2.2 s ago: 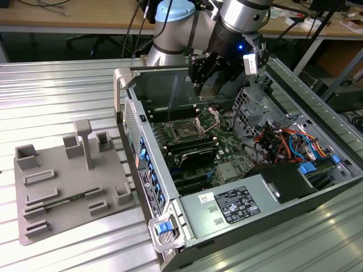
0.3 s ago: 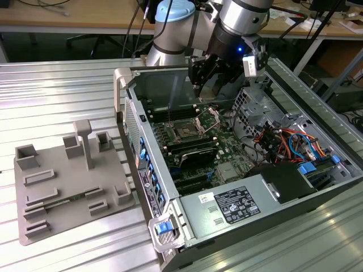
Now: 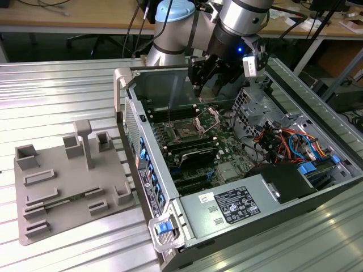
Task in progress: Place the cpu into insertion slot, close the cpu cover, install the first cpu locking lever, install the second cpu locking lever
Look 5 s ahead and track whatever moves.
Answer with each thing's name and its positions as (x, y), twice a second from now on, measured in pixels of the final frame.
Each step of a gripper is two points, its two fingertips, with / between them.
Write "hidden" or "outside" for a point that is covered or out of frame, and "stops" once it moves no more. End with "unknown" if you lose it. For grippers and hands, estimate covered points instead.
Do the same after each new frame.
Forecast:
square cpu chip: (207, 95) (205, 99) (205, 99) (205, 100) (205, 101) (204, 102) (204, 104) stops
gripper: (213, 93)/(197, 95) (212, 97)/(196, 99) (212, 97)/(196, 99) (211, 99)/(196, 100) (211, 100)/(195, 101) (210, 103)/(194, 104) stops

